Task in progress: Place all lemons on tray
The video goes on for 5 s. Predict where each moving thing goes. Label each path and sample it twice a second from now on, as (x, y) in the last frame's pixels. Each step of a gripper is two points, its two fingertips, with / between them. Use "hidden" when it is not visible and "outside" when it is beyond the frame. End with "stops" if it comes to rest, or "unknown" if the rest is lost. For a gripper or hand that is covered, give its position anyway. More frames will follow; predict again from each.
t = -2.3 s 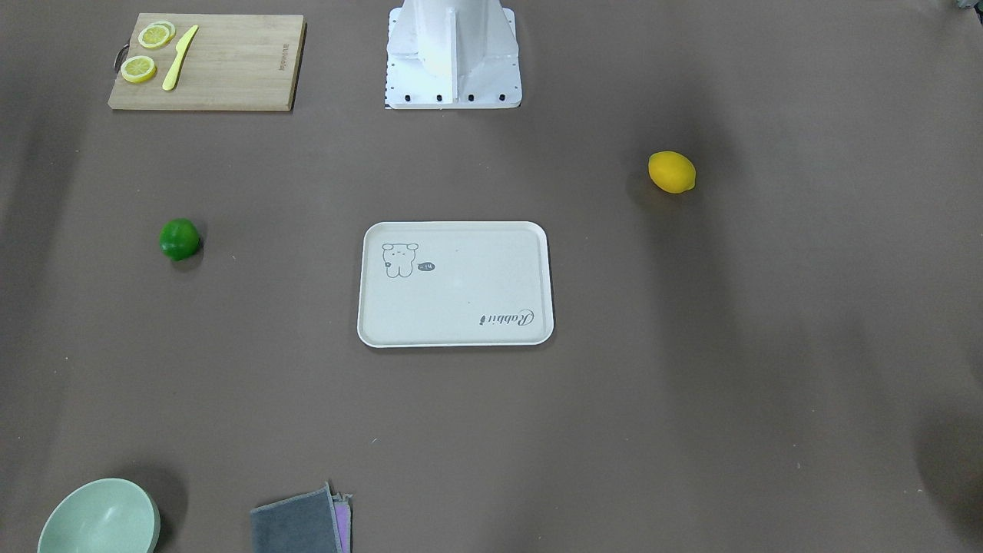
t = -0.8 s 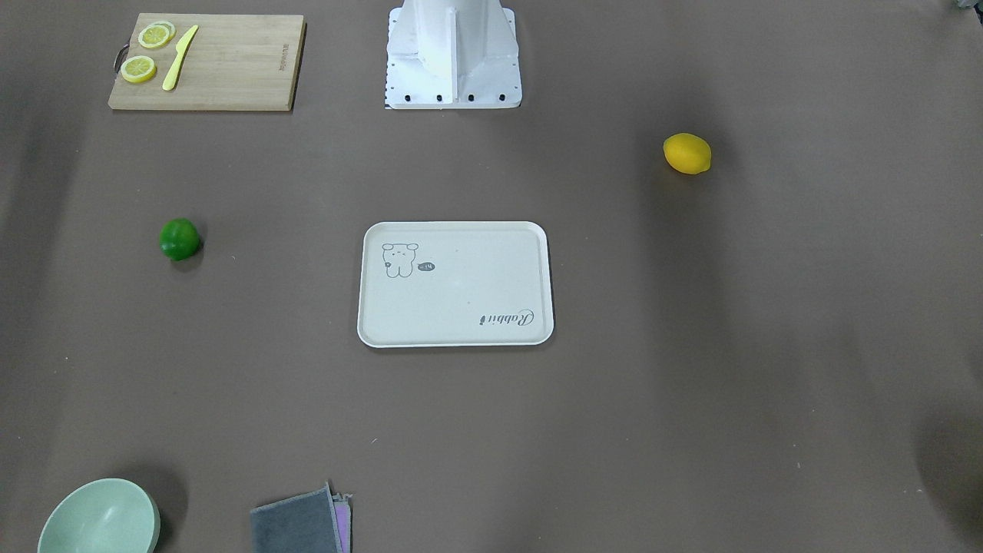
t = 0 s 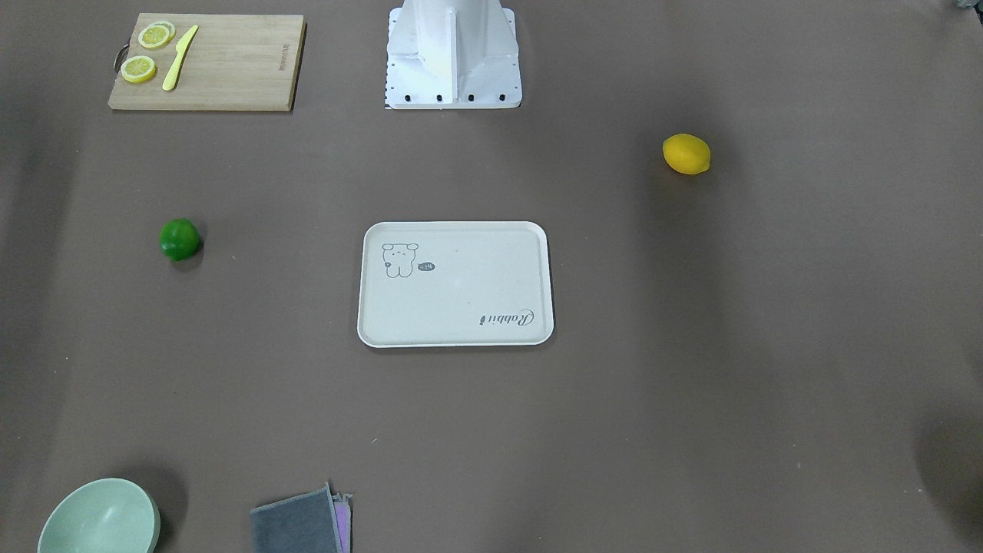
yellow lemon: (687, 154) (687, 154) (687, 154) (687, 154) (687, 154) (687, 154) (681, 148) (674, 140) (659, 143) (628, 168) (597, 192)
robot's left gripper: outside (972, 198)/(930, 199) (833, 191)/(798, 202) (744, 151)/(711, 170) (719, 137)/(686, 157) (708, 135)/(677, 157) (706, 142)/(676, 165) (683, 142)/(662, 157) (677, 130)/(656, 145) (651, 153)/(629, 167) (608, 185)/(583, 200)
robot's right gripper: outside outside outside outside (11, 241)/outside (30, 249)/outside (41, 252)/outside (49, 254)/outside (80, 263)/(16, 266) (154, 255)/(95, 256) (201, 244)/(145, 247)

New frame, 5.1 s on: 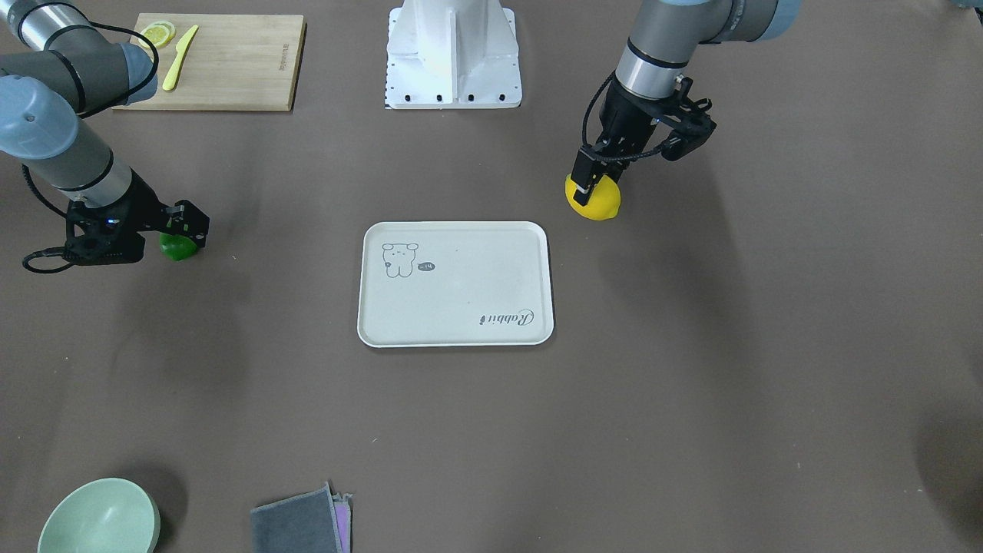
yellow lemon: (593, 195) (582, 205) (571, 215) (561, 227) (549, 241) (535, 252) (521, 263) (513, 269) stops
green lime: (180, 240) (184, 241) (188, 242) (199, 245) (235, 252) (283, 260) (330, 267) (366, 274) (389, 277) (411, 281) (412, 281)
robot's left gripper: (607, 188)/(581, 202) (593, 198)/(565, 212) (582, 210)/(554, 224) (578, 219)/(549, 233) (553, 247)/(523, 261) (532, 255)/(502, 268) (525, 255)/(491, 268) (554, 262)/(506, 275) (631, 274)/(578, 281) (690, 283)/(634, 285) (800, 293)/(739, 290)
robot's right gripper: (205, 243)/(149, 245) (207, 237)/(154, 239) (205, 239)/(171, 241) (222, 244)/(190, 247) (272, 249)/(239, 253) (319, 261)/(287, 266) (351, 266)/(318, 272) (399, 275)/(367, 280) (425, 282)/(395, 287) (440, 278)/(386, 287) (333, 303)/(274, 315)

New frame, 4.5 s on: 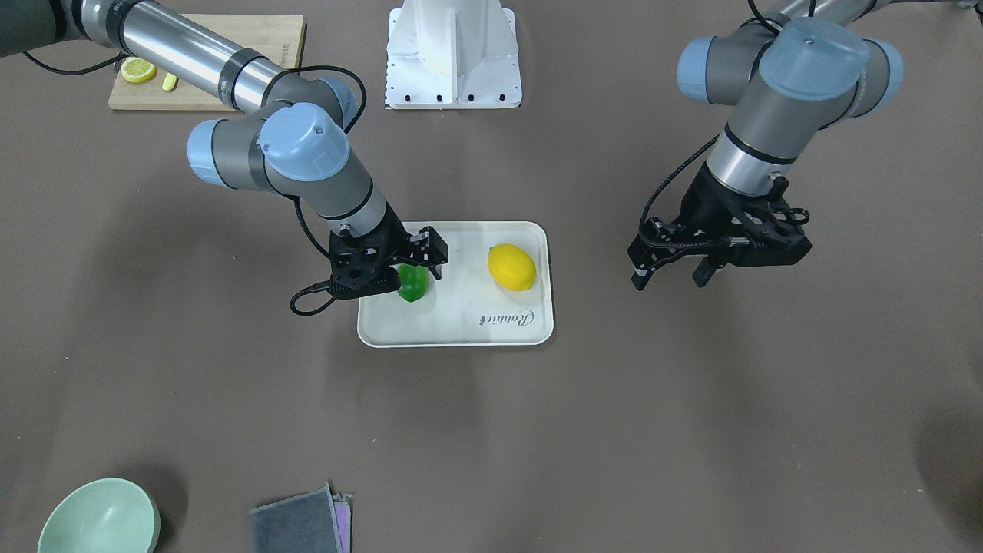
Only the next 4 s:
robot's left gripper: (692, 284)/(636, 286) (803, 293)/(742, 290) (873, 279)/(814, 275) outside/(976, 237) outside outside outside stops
robot's right gripper: (439, 279)/(385, 288) (328, 304)/(268, 316) (87, 322)/(21, 339) outside outside outside outside outside outside

